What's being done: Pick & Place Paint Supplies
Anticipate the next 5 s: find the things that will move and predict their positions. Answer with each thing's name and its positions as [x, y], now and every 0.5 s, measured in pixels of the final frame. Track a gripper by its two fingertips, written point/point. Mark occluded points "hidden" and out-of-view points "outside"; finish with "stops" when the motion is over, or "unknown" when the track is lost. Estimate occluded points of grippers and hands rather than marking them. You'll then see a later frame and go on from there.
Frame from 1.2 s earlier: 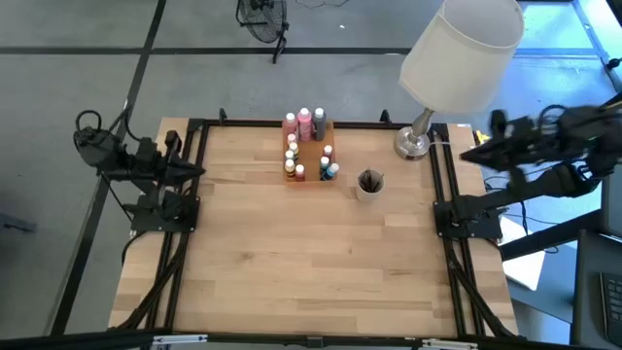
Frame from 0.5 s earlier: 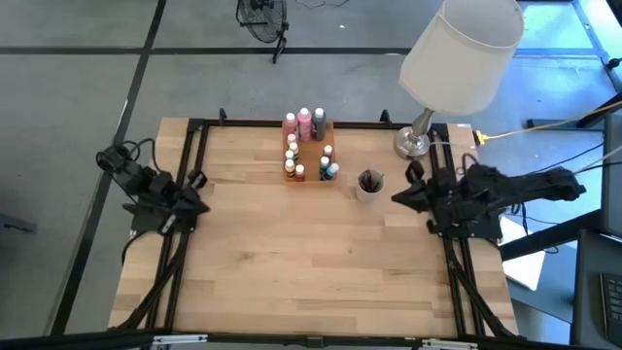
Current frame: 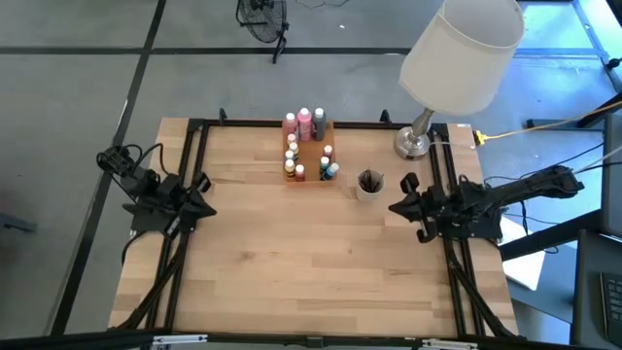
robot's left gripper: [217, 214]/[217, 214] [220, 211]/[219, 211] [222, 218]/[222, 218] [217, 245]/[217, 246] [226, 246]/[226, 246] [233, 235]/[233, 235] [233, 235]/[233, 235] [242, 215]/[242, 215] stops
robot's right gripper: [389, 207]/[389, 207] [383, 196]/[383, 196] [383, 197]/[383, 196] [383, 197]/[383, 196] [383, 197]/[383, 196] [383, 197]/[383, 196] [383, 197]/[383, 196] [383, 184]/[383, 183] [383, 181]/[384, 181] [383, 183]/[383, 183] [394, 170]/[395, 170]

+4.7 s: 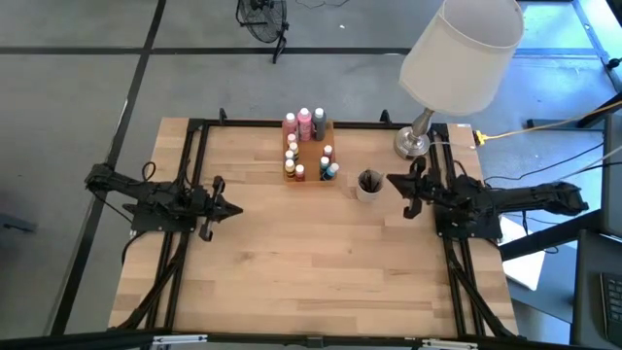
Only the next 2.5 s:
robot's right gripper: [386, 177]/[386, 176] [398, 169]/[398, 169] [390, 177]/[390, 177] stops

